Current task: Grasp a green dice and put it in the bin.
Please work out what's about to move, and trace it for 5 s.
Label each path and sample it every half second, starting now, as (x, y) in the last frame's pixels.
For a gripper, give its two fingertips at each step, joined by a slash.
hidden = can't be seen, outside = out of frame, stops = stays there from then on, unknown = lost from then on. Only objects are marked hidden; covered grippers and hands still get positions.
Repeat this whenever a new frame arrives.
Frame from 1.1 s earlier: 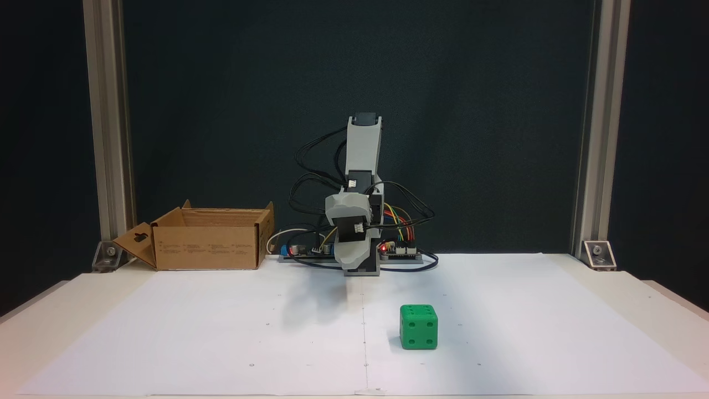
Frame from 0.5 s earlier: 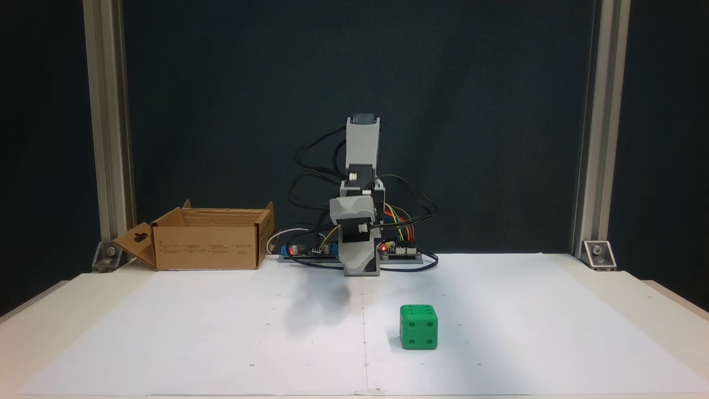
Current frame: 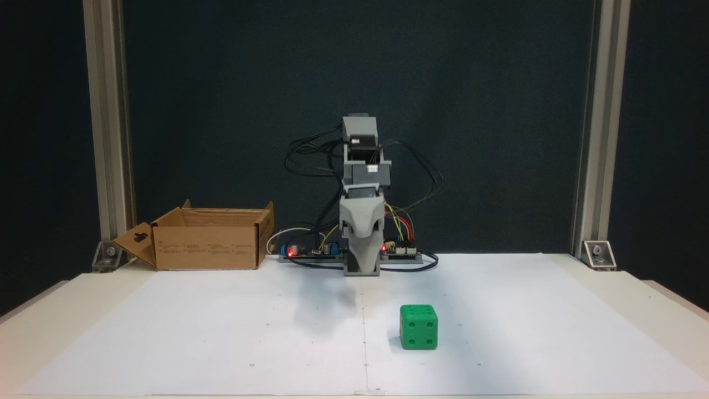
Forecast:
green dice: (419, 327) (419, 327) (419, 327) (419, 327) (419, 327) (419, 327) (419, 327) (419, 327) (419, 327) (416, 325) (391, 270)
gripper: (380, 213)/(375, 247) (383, 197)/(376, 219) (380, 203)/(372, 209) (426, 210)/(400, 216) (473, 219)/(434, 224) (475, 273)/(435, 265) (464, 314)/(427, 300) (458, 342)/(422, 322) (454, 356)/(421, 334) (436, 352)/(420, 341) (415, 338)/(401, 330)

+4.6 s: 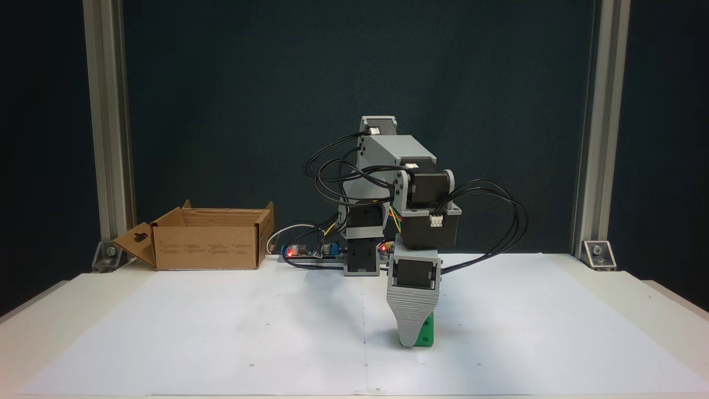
green dice: (415, 325) (385, 256) (355, 188) (283, 174) (203, 194) (204, 197) hidden hidden hidden hidden hidden
gripper: (436, 353)/(420, 342) (403, 310)/(391, 306) (351, 169)/(346, 183) (254, 159)/(265, 174) (150, 199)/(168, 207) (185, 195)/(194, 202) (171, 191)/(186, 207) (138, 142)/(160, 166) (153, 89)/(186, 132) (338, 77)/(350, 133) (363, 237)/(369, 262)

